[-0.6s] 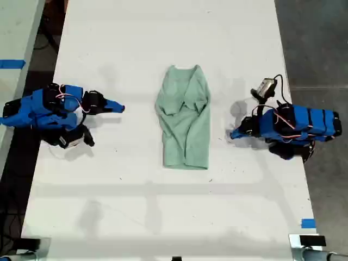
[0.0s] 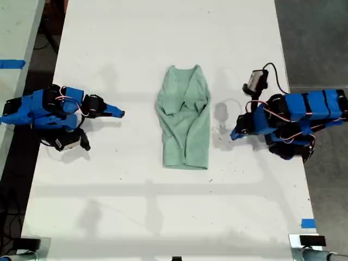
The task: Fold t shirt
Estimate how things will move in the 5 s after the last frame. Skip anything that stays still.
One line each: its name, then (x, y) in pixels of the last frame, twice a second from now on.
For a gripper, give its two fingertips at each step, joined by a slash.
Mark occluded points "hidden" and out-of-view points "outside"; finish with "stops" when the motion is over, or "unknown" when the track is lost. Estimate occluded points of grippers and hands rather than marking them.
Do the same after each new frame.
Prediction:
green t-shirt: (184, 119) (184, 119) (184, 119) (184, 119) (184, 119) (182, 123) (179, 130) (177, 123) (175, 112) (175, 109) (176, 108)
robot's left gripper: (123, 117)/(123, 117) (122, 117)/(122, 117) (127, 141)/(131, 141) (154, 162)/(162, 164) (168, 159)/(175, 160) (168, 159)/(168, 159) (163, 170)/(164, 171) (157, 165)/(157, 165) (164, 106)/(165, 106) (162, 89)/(169, 87) (140, 50)/(141, 50)
robot's right gripper: (235, 137)/(235, 137) (216, 148)/(210, 148) (209, 152)/(203, 152) (212, 154)/(205, 154) (211, 155)/(204, 155) (207, 159)/(201, 159) (201, 171)/(199, 171) (195, 160)/(194, 160) (195, 105)/(193, 105) (210, 91)/(200, 89) (233, 85)/(231, 84)

